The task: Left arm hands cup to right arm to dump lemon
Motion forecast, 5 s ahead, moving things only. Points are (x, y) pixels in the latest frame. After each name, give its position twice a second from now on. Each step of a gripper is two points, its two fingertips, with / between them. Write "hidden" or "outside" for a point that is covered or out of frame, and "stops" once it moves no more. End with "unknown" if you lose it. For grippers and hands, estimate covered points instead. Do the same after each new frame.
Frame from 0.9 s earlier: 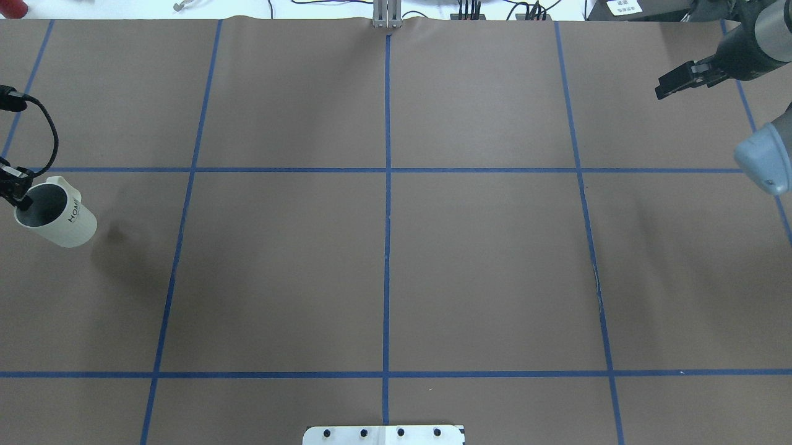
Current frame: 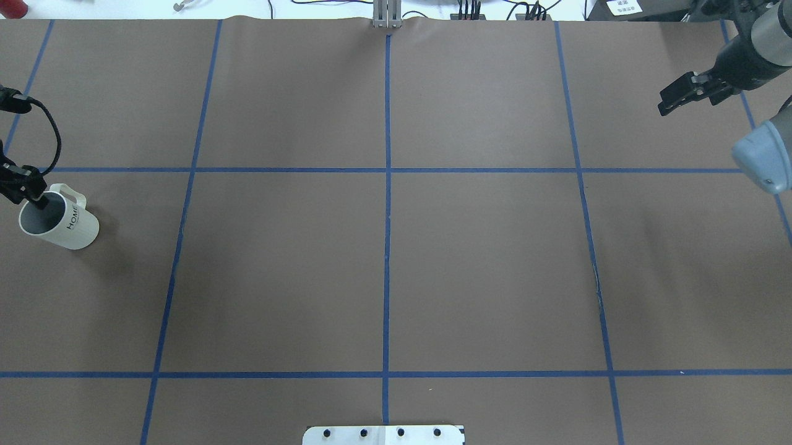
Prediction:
robot's left gripper: (24, 199)/(43, 203) outside/(24, 168) outside outside outside outside outside outside outside outside outside
robot's right gripper: (661, 113)/(708, 103) (697, 113)/(746, 101) (772, 129)/outside outside outside outside outside outside outside outside outside

